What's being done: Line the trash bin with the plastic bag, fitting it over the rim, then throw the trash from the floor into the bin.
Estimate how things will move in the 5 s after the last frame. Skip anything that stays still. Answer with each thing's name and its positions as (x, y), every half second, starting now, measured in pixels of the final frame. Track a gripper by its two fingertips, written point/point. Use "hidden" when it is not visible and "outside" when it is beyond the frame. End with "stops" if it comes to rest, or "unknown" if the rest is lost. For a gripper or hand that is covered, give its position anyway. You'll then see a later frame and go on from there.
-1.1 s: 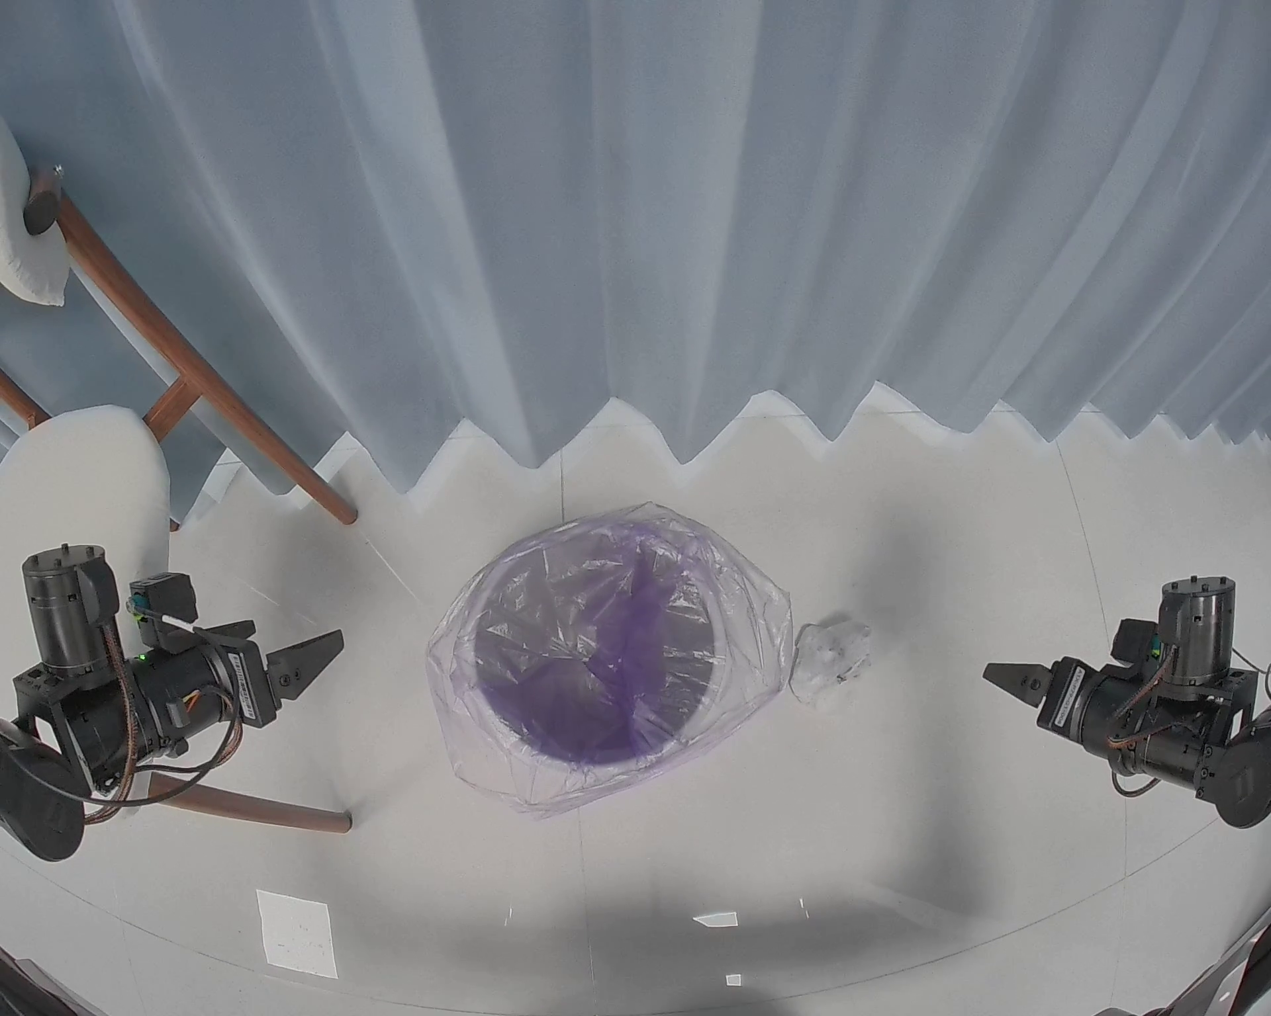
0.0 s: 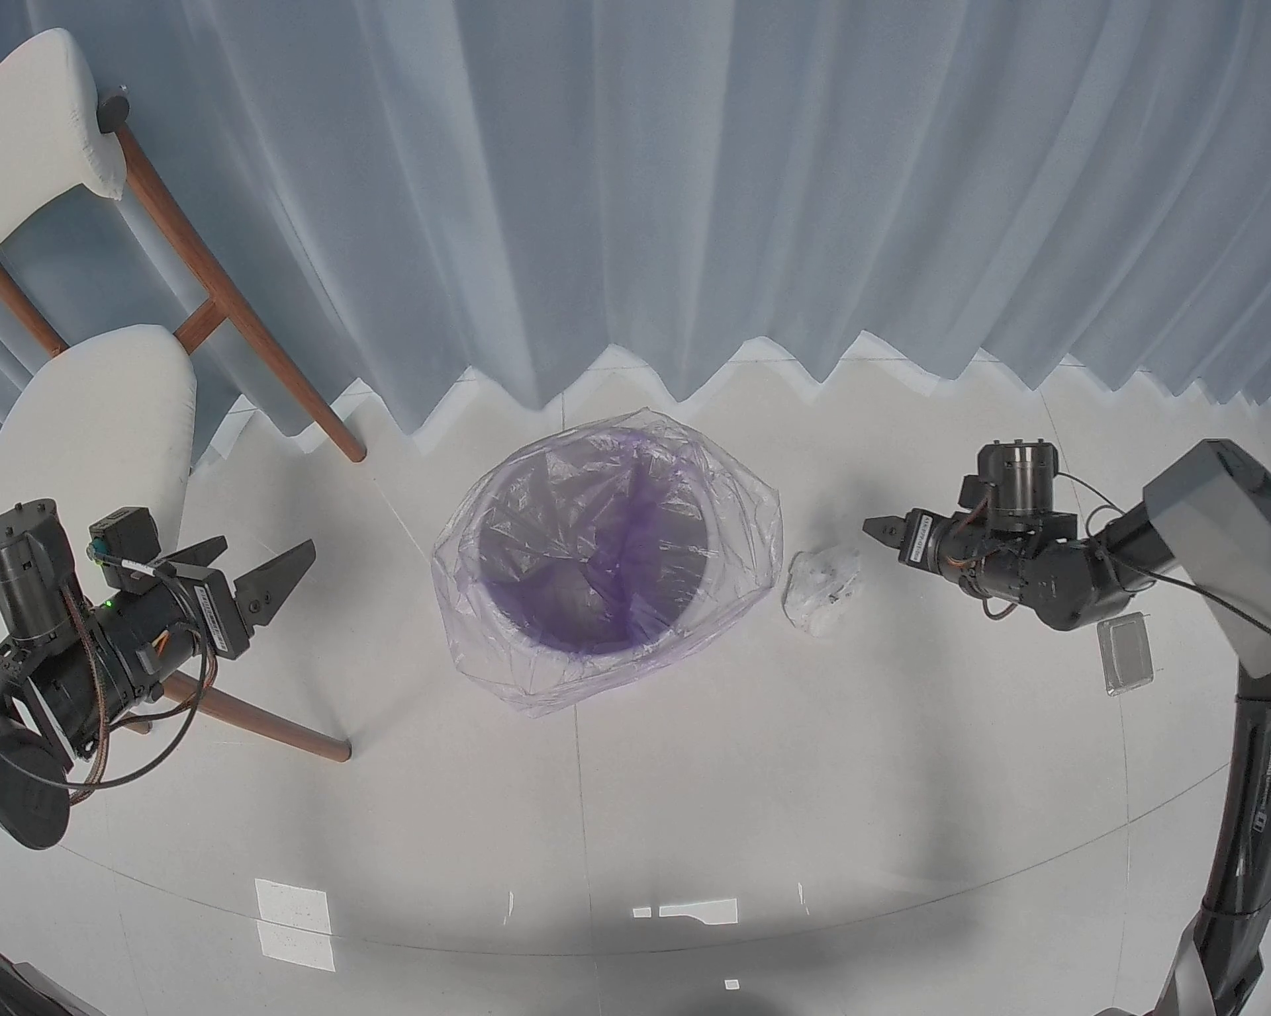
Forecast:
crumpled white paper: (824, 589) (828, 627) (838, 631) (881, 533) (819, 505) (687, 524) (658, 562) (629, 601) (600, 639) stops
robot's left gripper: (224, 541)/(307, 548) (209, 520)/(296, 520) (206, 519)/(293, 518) (192, 509)/(278, 507) (171, 505)/(256, 505) (151, 502)/(237, 503) (148, 511)/(234, 512) (148, 511)/(234, 512) (143, 507)/(229, 507) (131, 503)/(209, 513) (109, 592)/(171, 643)
robot's right gripper: (868, 529)/(937, 550) (818, 599)/(885, 610) (838, 642)/(847, 643) (890, 532)/(900, 534) (774, 481)/(787, 481) (681, 535)/(695, 531) (637, 581)/(650, 577) (620, 605)/(633, 600) (582, 603)/(669, 577) (738, 485)/(833, 474) (1113, 510)/(1180, 516)

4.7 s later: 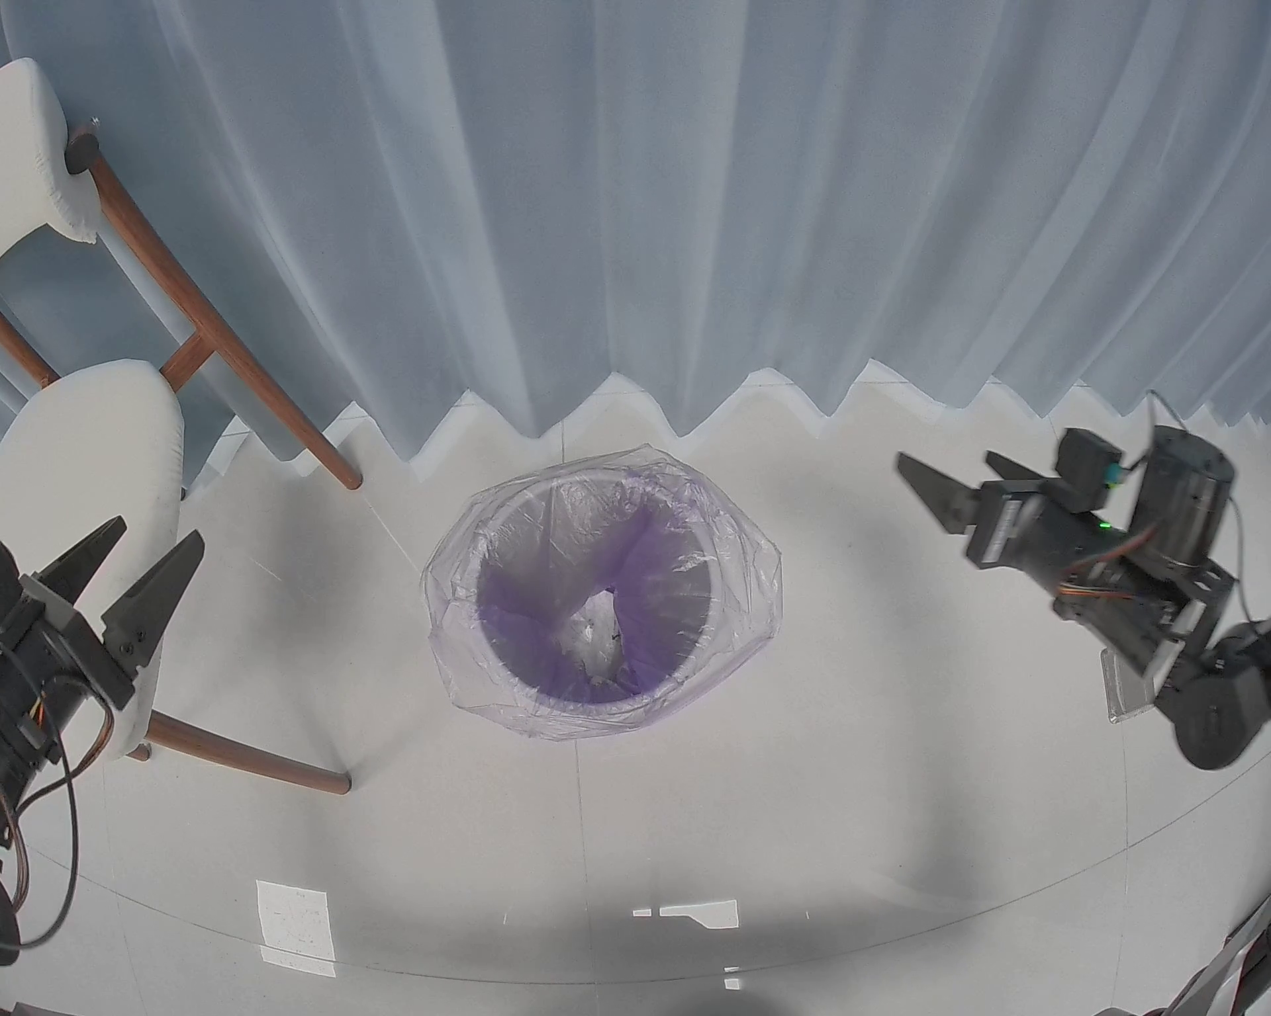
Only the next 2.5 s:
robot's left gripper: (120, 524)/(193, 543) (100, 646)/(156, 726) (68, 825)/(152, 869) (99, 863)/(201, 952) (124, 880)/(229, 992) (64, 854)/(157, 906)
robot's right gripper: (910, 466)/(994, 467) (1179, 588)/(1241, 582) (1199, 816)/(1265, 779) (1201, 845)/(1266, 807) stops

